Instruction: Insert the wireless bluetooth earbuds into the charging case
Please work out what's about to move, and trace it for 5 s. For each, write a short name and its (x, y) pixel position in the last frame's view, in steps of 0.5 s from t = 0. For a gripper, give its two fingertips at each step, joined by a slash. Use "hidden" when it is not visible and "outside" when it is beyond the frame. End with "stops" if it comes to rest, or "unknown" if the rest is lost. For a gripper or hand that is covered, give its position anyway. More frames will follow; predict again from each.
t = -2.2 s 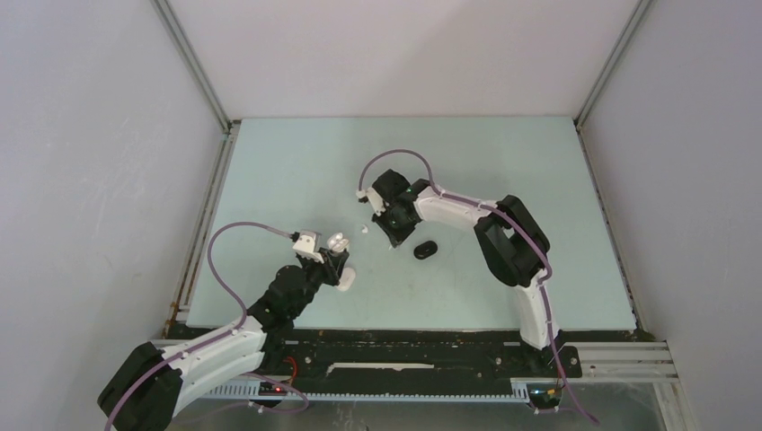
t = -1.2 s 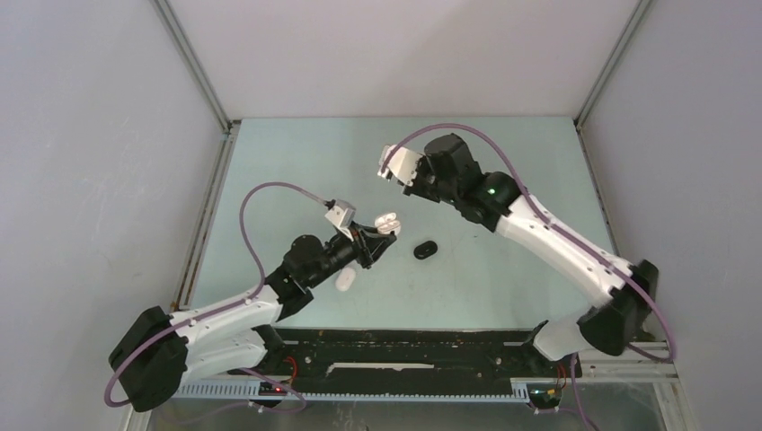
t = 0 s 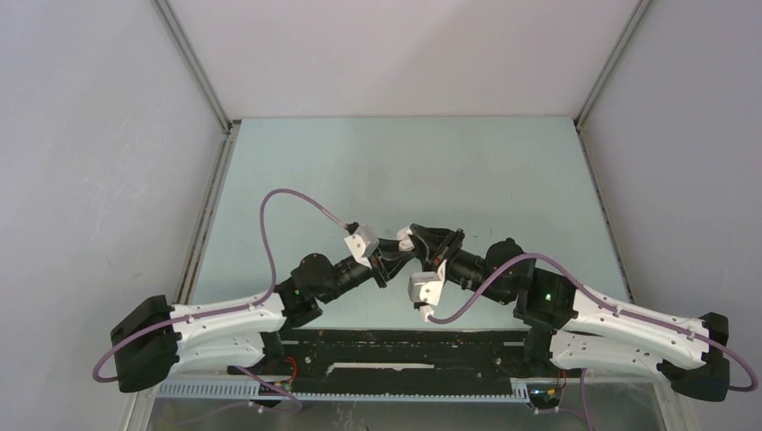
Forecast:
white open charging case: (406, 239) (408, 242) (408, 241) (407, 241) (407, 241) (405, 242) (404, 244) (404, 247) (403, 247) (394, 241) (375, 233)
white earbud: (410, 231) (406, 237) (405, 239) (403, 241) (401, 242) (400, 244) (398, 245) hidden (398, 248) (391, 244) (372, 238)
robot's left gripper: (414, 246)/(416, 250) (415, 249)/(418, 254) (414, 250)/(417, 254) (414, 250)/(417, 254) (410, 251)/(413, 256) (409, 252)/(412, 256) (409, 251)/(412, 255) (408, 255)/(411, 259) (407, 256)/(410, 260) (407, 253)/(410, 257) (386, 243)/(389, 246)
robot's right gripper: (409, 230)/(410, 228) (406, 236)/(406, 234) (405, 240)/(405, 238) (404, 241)/(404, 239) (402, 246)/(402, 244) (402, 246)/(402, 243) (399, 245)/(399, 242) (399, 252)/(398, 242) (402, 258)/(394, 237) (415, 254)/(409, 228) (437, 204)/(443, 189)

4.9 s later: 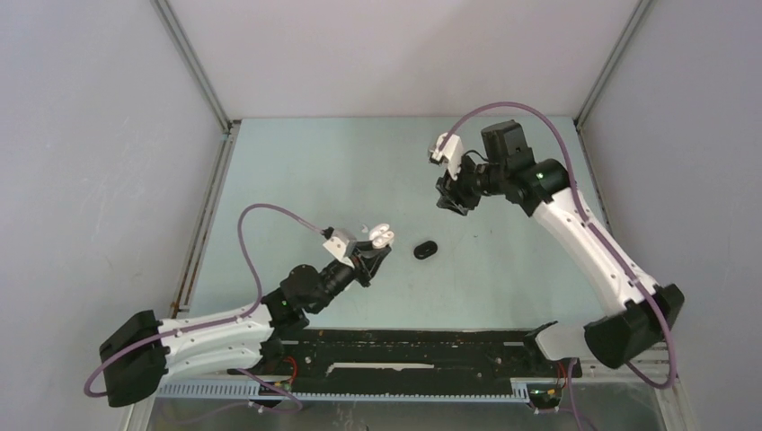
white open charging case: (381, 235) (346, 229) (332, 231) (331, 233) (332, 233) (334, 234) (338, 234) (348, 237) (353, 239) stops
white earbud: (379, 239) (345, 233) (331, 236) (330, 237) (330, 238) (333, 238) (337, 239) (347, 242) (352, 244) stops
white earbud: (364, 230) (364, 230) hidden hidden hidden hidden hidden (445, 285) (455, 277) (461, 271) (461, 271)
robot's left gripper: (385, 243)/(388, 246) (349, 238)/(353, 239) (339, 239)/(343, 240) (337, 241)/(341, 242) (338, 241)/(342, 242) (339, 241)/(343, 242) (343, 242)/(347, 243) (353, 245)/(357, 246) (358, 247)/(362, 248) stops
robot's right gripper: (438, 204)/(443, 189) (408, 211)/(418, 202) (363, 227)/(372, 215) (354, 225)/(364, 214) (359, 233)/(368, 223) (366, 233)/(368, 230) (395, 241)/(398, 238) (436, 284)/(439, 283) (459, 269)/(470, 267) (476, 227)/(503, 218) (463, 267)/(467, 260)

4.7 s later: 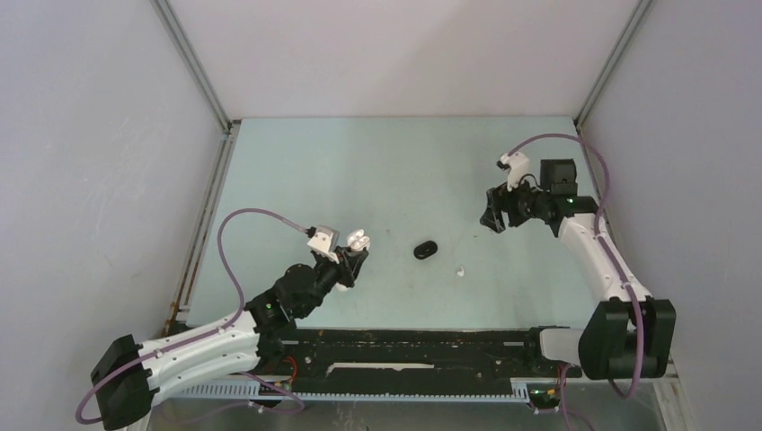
robot's right gripper: (481, 221)/(499, 209) (462, 272)/(464, 262) (461, 282)/(458, 270) (462, 282)/(458, 272) (463, 278)/(460, 270) (472, 272)/(471, 265) (477, 259)/(481, 253) (465, 269)/(475, 261) (469, 271)/(478, 263) (480, 265)/(486, 260) (480, 263)/(485, 259)

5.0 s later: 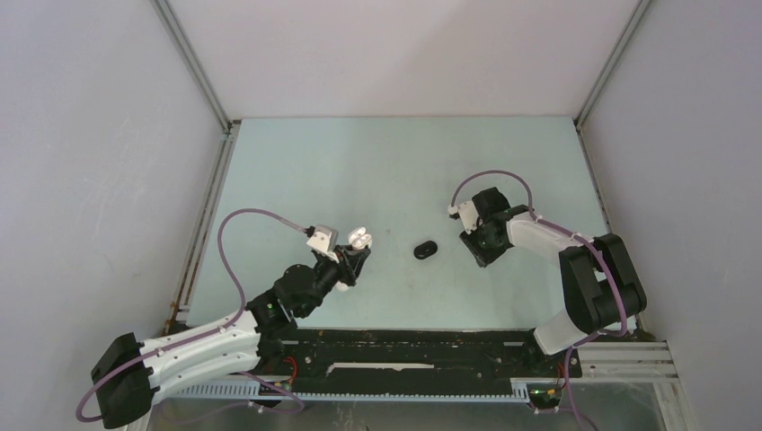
white open charging case: (360, 238) (361, 238) (361, 238) (370, 246) (394, 248) (413, 247) stops
white earbud: (358, 243) (360, 243) (360, 243) (368, 250) (391, 251) (409, 250) stops
white earbud: hidden hidden hidden hidden (446, 215) (441, 223) (438, 228) (434, 230) (431, 235) (428, 239) (426, 244)
robot's left gripper: (364, 247)/(368, 248) (365, 247)/(368, 248) (365, 247)/(369, 249) (372, 254)/(376, 256) (398, 250)/(401, 252) (414, 258)/(417, 262) stops
robot's right gripper: (480, 263)/(486, 259) (485, 261)/(489, 258) (485, 260)/(488, 257) (475, 239)/(478, 235) (455, 209)/(456, 205) (446, 223)/(446, 219) (441, 224)/(442, 220) (436, 227)/(436, 223) (433, 231)/(433, 227) (431, 233)/(431, 230) (430, 239)/(430, 236)

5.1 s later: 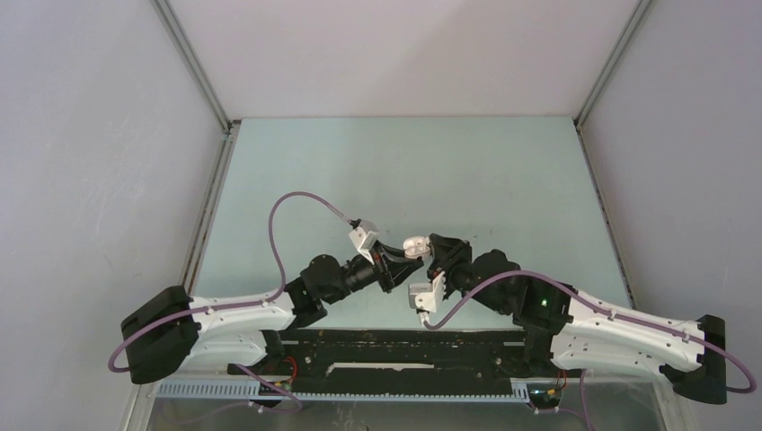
white open charging case: (417, 246) (417, 249) (418, 251) (424, 259) (434, 273) (436, 282) (437, 285) stops
white earbud: (413, 250) (413, 252) (415, 255) (420, 262) (429, 275) (431, 284) (432, 287) stops
white earbud: (425, 245) (424, 248) (425, 251) (429, 259) (439, 275) (441, 284) (442, 288) stops
robot's left gripper: (419, 256)/(421, 259) (421, 252)/(424, 255) (421, 257)/(423, 260) (424, 268)/(426, 272) (433, 282)/(434, 287) (437, 290)/(437, 295) stops
robot's right gripper: (430, 241)/(429, 237) (435, 260)/(430, 238) (452, 242)/(453, 220) (456, 265)/(451, 252) (459, 276)/(447, 266) (456, 280)/(444, 274) (456, 286)/(444, 281) (459, 289)/(445, 285) (456, 293)/(447, 289) stops

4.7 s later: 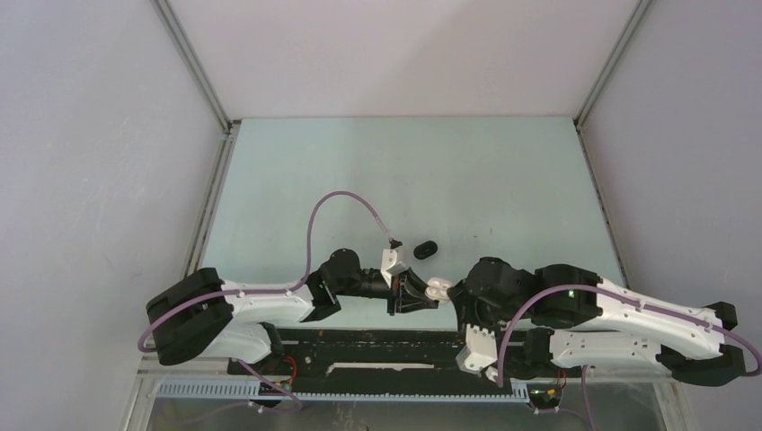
white open charging case: (438, 289) (439, 286) (440, 284) (441, 287) (441, 287) hidden hidden hidden (438, 267) (441, 277) (446, 286)
white earbud: (433, 292) (434, 288) (436, 287) (436, 289) (436, 289) hidden hidden hidden (435, 271) (436, 280) hidden
white earbud: (443, 293) (443, 289) (444, 287) (444, 289) (444, 289) hidden hidden hidden (444, 269) (447, 279) hidden
robot's left gripper: (438, 299)/(438, 303) (438, 292)/(439, 297) (440, 294)/(440, 298) (441, 297)/(441, 302) (441, 297)/(441, 301) (440, 289)/(441, 294) (439, 282)/(440, 287) (439, 279)/(441, 283) (439, 274)/(441, 278) (441, 281)/(442, 286) (451, 298)/(451, 303)
robot's right gripper: (453, 295)/(449, 293) (448, 294)/(445, 292) (462, 298)/(449, 287) (457, 292)/(450, 287) (457, 291)/(452, 288) (455, 286)/(451, 281) (451, 279)/(449, 273) (450, 277)/(447, 268) (421, 257)/(422, 245) (461, 257)/(460, 244) (463, 289)/(458, 278)

